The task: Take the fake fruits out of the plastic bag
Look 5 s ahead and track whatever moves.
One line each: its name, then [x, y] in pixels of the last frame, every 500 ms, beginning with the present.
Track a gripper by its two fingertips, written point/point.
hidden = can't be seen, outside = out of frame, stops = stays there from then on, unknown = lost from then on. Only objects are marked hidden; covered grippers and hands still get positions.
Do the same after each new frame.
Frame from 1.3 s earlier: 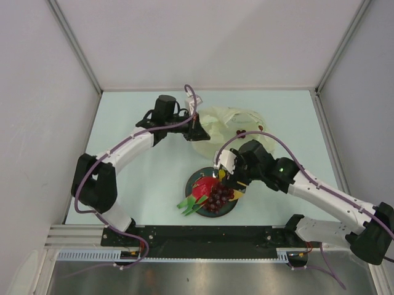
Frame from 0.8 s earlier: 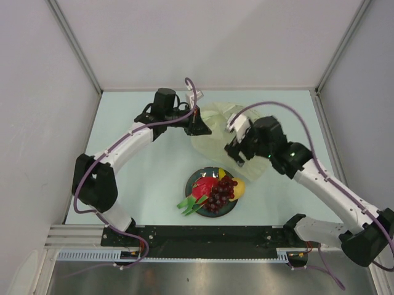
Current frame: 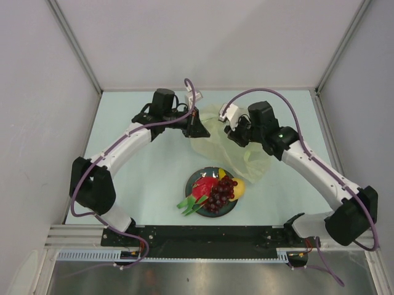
pale green plastic bag: [231, 141] [230, 136] [231, 131] [234, 128] [234, 127] [230, 122] [231, 113] [232, 113] [232, 114] [224, 107] [218, 102]
small dark red grape cluster: hidden hidden hidden [235, 125] [237, 126] [229, 135] [212, 158] [212, 168] [214, 175] stops
robot's left gripper: [210, 135]/[210, 135] [210, 135]/[210, 135] [210, 136]/[210, 136] [209, 138]/[209, 138] [210, 138]/[210, 138] [214, 124]/[214, 124] [206, 111]/[206, 111] [206, 114]/[206, 114] [206, 115]/[206, 115] [199, 92]/[202, 93] [171, 94]/[186, 102]
robot's right gripper: [228, 137]/[230, 133] [239, 137]/[242, 133] [238, 131]/[244, 125] [235, 122]/[235, 122] [238, 118]/[238, 118] [226, 134]/[226, 134] [211, 156]/[211, 156] [209, 166]/[209, 166] [210, 170]/[212, 163] [216, 132]/[225, 117] [271, 101]/[296, 98]

